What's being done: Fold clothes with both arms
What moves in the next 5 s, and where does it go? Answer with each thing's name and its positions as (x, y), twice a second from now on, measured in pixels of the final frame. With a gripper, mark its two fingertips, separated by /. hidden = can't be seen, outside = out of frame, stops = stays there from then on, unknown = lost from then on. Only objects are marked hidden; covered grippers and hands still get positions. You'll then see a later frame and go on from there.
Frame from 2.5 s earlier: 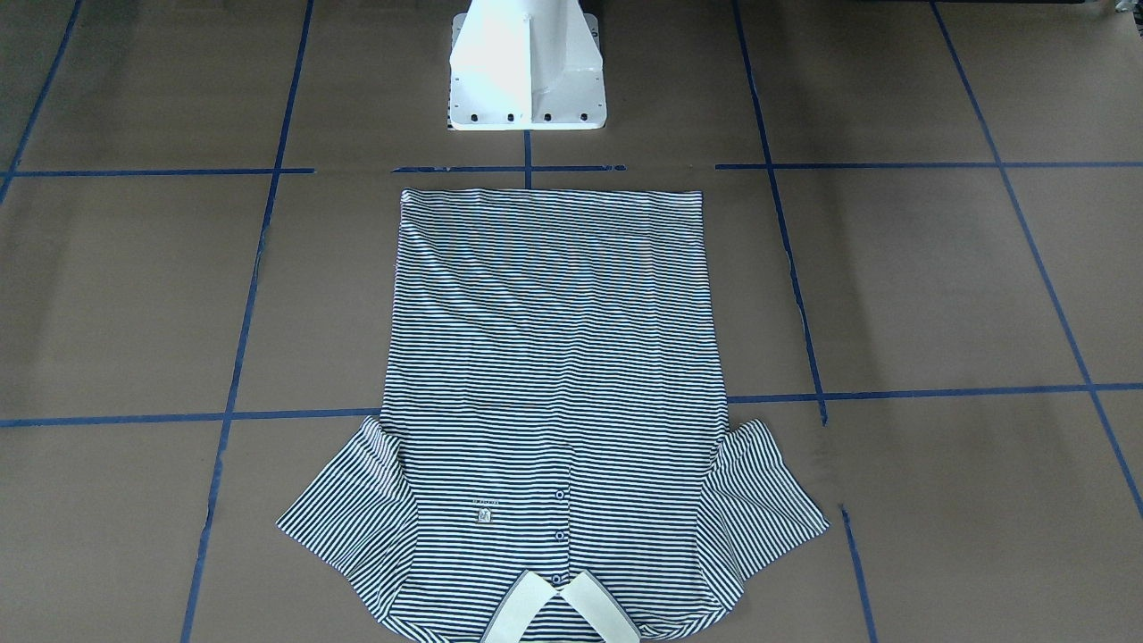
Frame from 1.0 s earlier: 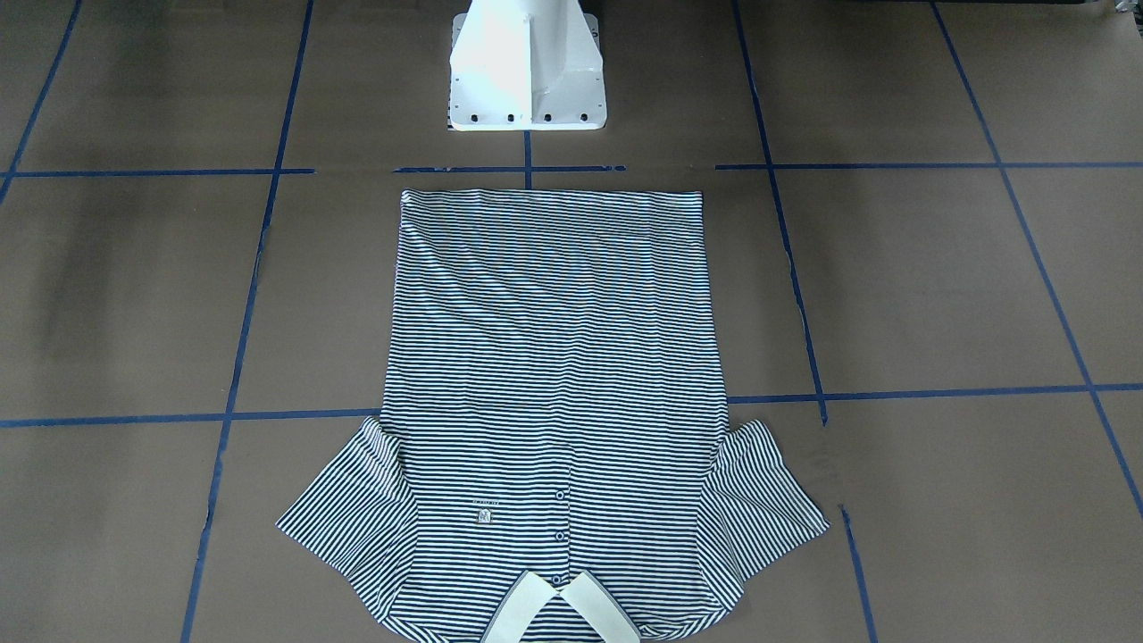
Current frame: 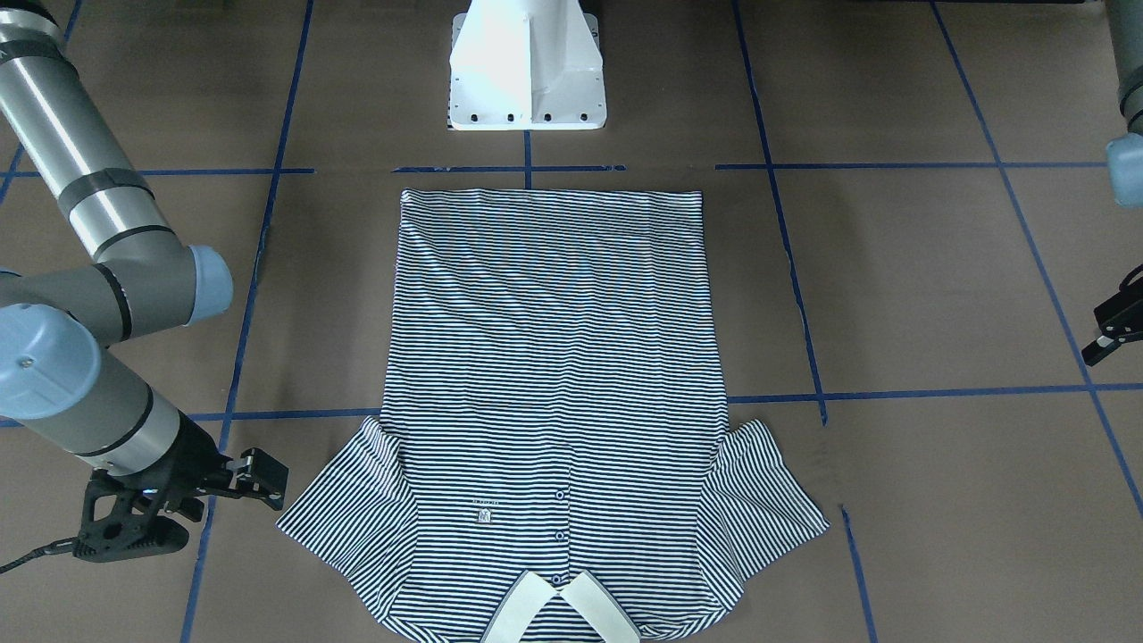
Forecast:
robot's left gripper: outside/(1089, 363) outside/(1087, 364) outside/(1087, 364) outside/(1086, 363) outside/(1086, 364) outside/(1086, 365) outside/(1086, 365) outside/(1086, 365) outside/(1085, 365) outside/(1076, 368) (1014, 432)/(938, 407)
robot's right gripper: (277, 502)/(202, 513) (313, 516)/(240, 525) (324, 513)/(258, 521) (319, 513)/(262, 520) (312, 517)/(278, 522) (312, 524)/(310, 524) (369, 524)/(367, 524) (453, 503)/(451, 504) (492, 505)/(489, 505) (506, 506)/(464, 515) (485, 496)/(409, 508)

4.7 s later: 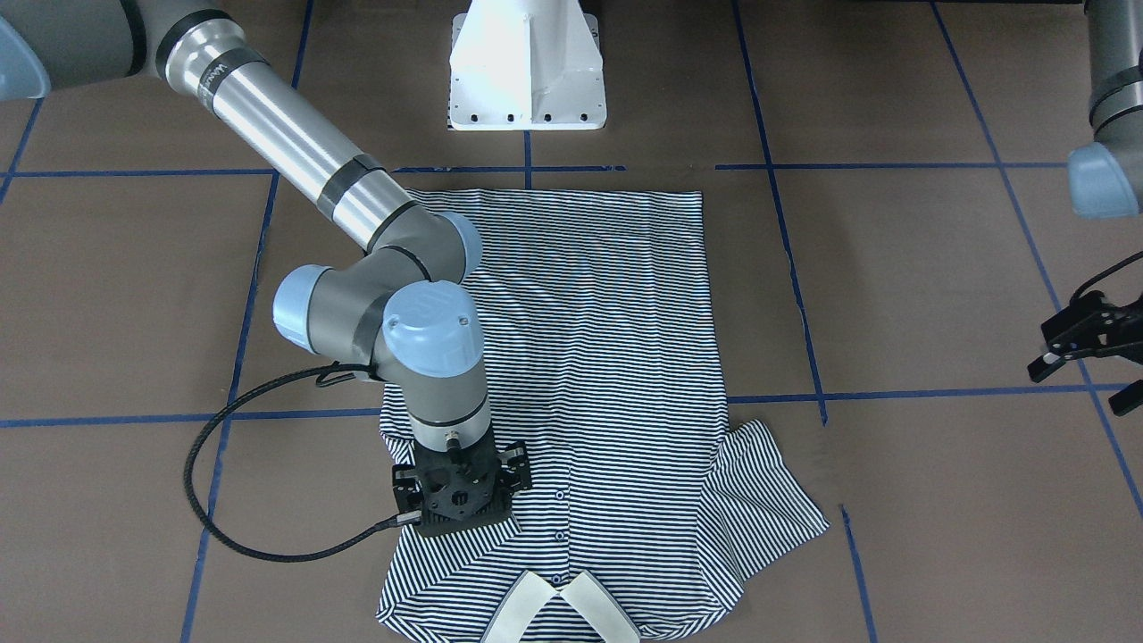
robot's left gripper: (1110, 411)/(1033, 379) (935, 444)/(861, 427) (851, 495)/(784, 491) (842, 516)/(776, 517) (846, 532)/(782, 535) (844, 531)/(781, 534) (834, 531)/(779, 533) (797, 536)/(792, 536) (741, 509)/(740, 510) (639, 504)/(638, 504) (634, 526)/(620, 529)
robot's right gripper: (504, 507)/(442, 520) (460, 461)/(383, 470) (424, 403)/(350, 405) stops

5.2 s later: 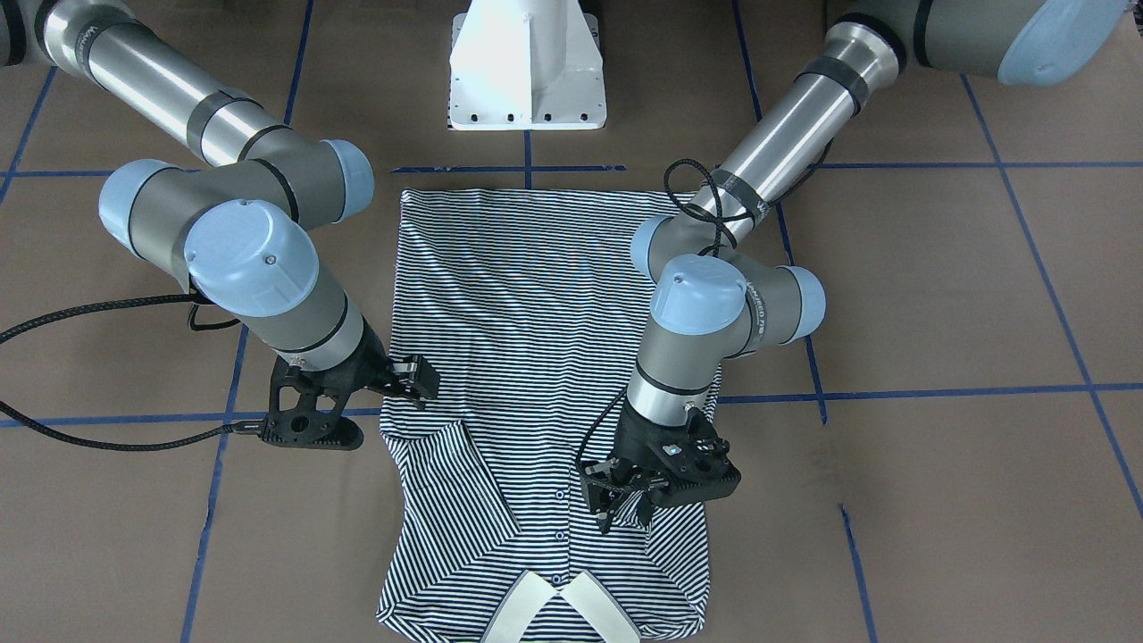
robot's left gripper: (636, 522)/(601, 529) (648, 473)/(582, 477) (729, 380)/(662, 375) (774, 335)/(709, 328) (776, 334)/(711, 327) (777, 335)/(712, 328) (777, 336)/(711, 329) (776, 336)/(711, 329) (775, 336)/(710, 329) (756, 264)/(702, 269) (716, 193)/(671, 208)
robot's right gripper: (422, 402)/(350, 399) (425, 390)/(356, 388) (450, 302)/(389, 297) (438, 212)/(384, 206) (432, 195)/(379, 187) (432, 196)/(384, 188) (420, 197)/(399, 194) (417, 196)/(406, 194) stops

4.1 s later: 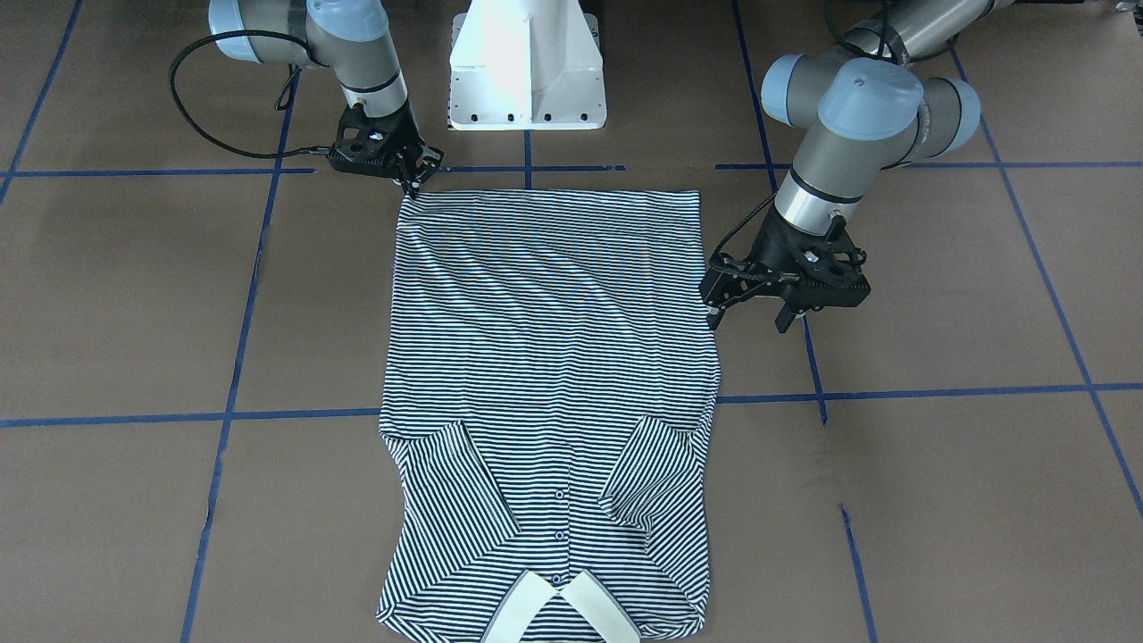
striped polo shirt: (550, 420) (550, 420) (550, 420) (550, 420) (550, 420) (550, 420) (550, 416) (547, 373) (544, 330) (543, 297) (547, 305)
robot's left gripper: (774, 330)/(711, 325) (745, 235)/(694, 244) (709, 185)/(665, 202) (706, 187)/(665, 203) (704, 191)/(669, 206) (698, 196)/(676, 205) (691, 202)/(688, 203) (682, 191)/(681, 191) (655, 141)/(654, 141) (645, 56)/(644, 56) (659, 97)/(659, 97)
robot's right gripper: (415, 195)/(413, 195) (417, 193)/(415, 192) (416, 195)/(415, 195) (416, 196)/(414, 196) (415, 197)/(414, 196) (415, 197)/(413, 197) (414, 198)/(413, 198) (415, 193)/(413, 193) (390, 149)/(388, 149) (373, 88)/(372, 88) (391, 137)/(389, 137)

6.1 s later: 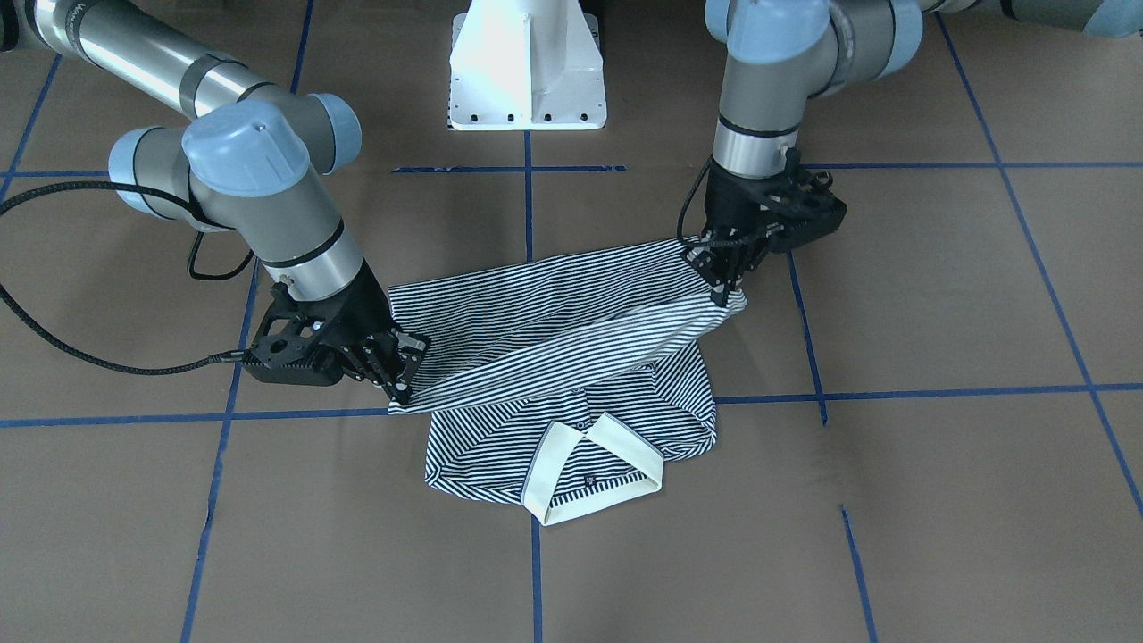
striped polo shirt: (564, 375) (561, 375) (562, 376) (562, 377) (561, 379) (561, 379) (561, 379) (561, 379) (561, 379) (561, 379) (538, 362)
robot's left gripper: (721, 309)/(720, 309) (750, 392)/(749, 392) (745, 399)/(744, 400) (740, 398)/(733, 401) (759, 383)/(712, 404) (757, 375)/(703, 398) (738, 351)/(682, 370) (733, 346)/(677, 364) stops
robot's right gripper: (406, 399)/(404, 399) (395, 431)/(393, 431) (401, 456)/(399, 455) (407, 458)/(405, 458) (422, 459)/(392, 454) (446, 423)/(380, 415) (441, 328)/(380, 323) (432, 310)/(374, 304) (419, 313)/(375, 308) (403, 311)/(398, 310) (390, 297)/(389, 296)

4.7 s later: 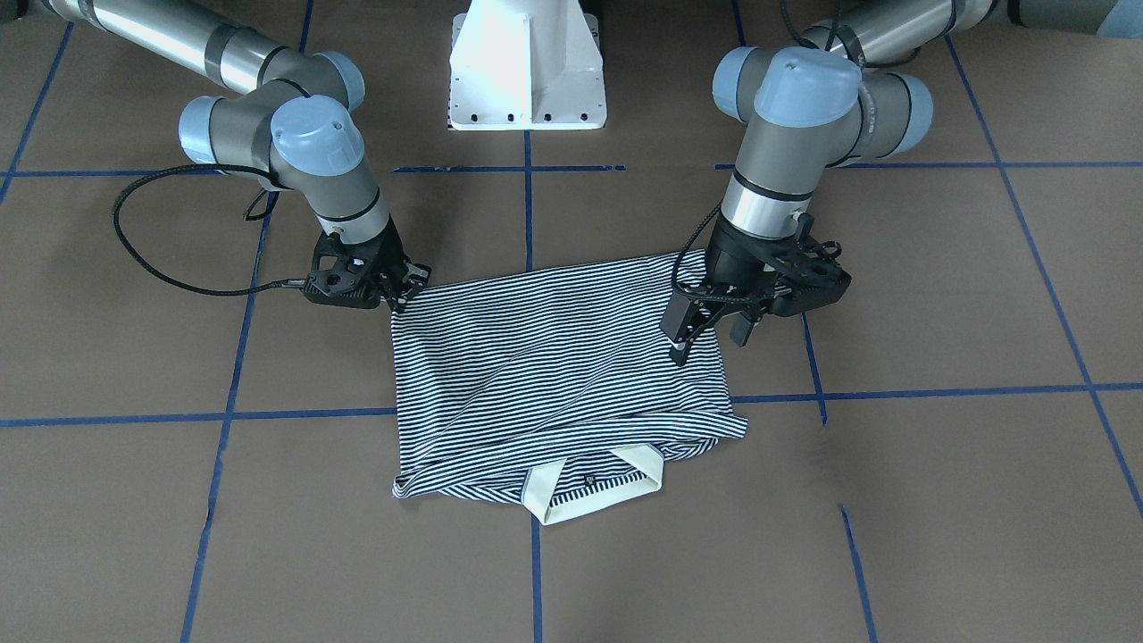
striped polo shirt: (561, 379) (518, 347) (472, 298) (439, 255) (439, 255) (439, 255) (439, 255) (438, 255) (438, 256) (469, 282) (500, 307)
robot's left gripper: (733, 345)/(677, 362) (728, 344)/(671, 360) (711, 332)/(654, 346) (687, 309)/(630, 321) (656, 246)/(607, 262) (631, 194)/(593, 216) (626, 197)/(593, 219) (628, 207)/(598, 226) (616, 224)/(615, 225) (645, 262)/(643, 263) (663, 367)/(662, 368)
robot's right gripper: (401, 308)/(400, 308) (373, 271)/(372, 271) (346, 186)/(345, 186) (352, 125)/(346, 124) (402, 139)/(363, 134) (418, 154)/(362, 149) stops

